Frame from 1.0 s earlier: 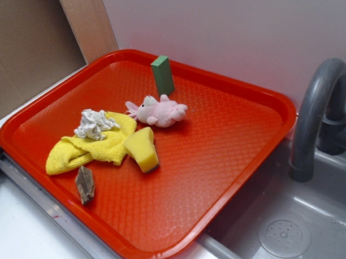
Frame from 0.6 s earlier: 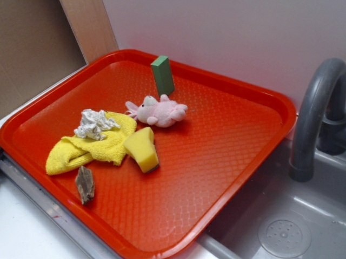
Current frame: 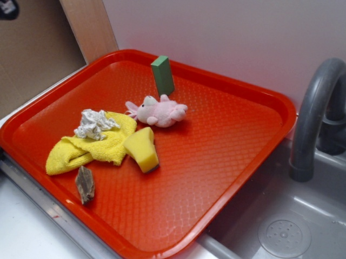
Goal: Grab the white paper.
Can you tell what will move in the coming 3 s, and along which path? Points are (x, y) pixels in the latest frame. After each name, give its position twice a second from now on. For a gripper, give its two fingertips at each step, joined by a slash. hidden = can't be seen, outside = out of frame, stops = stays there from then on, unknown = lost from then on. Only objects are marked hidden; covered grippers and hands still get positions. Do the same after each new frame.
crumpled white paper: (95, 125) (95, 125) (95, 125) (95, 125) (94, 126) (88, 120) (59, 75)
robot's right gripper: outside/(1, 7) (35, 42)/(67, 45) (68, 89)/(98, 96) (77, 107)/(106, 121) (88, 119)/(115, 132) (95, 128)/(110, 136) (74, 81)/(83, 82)

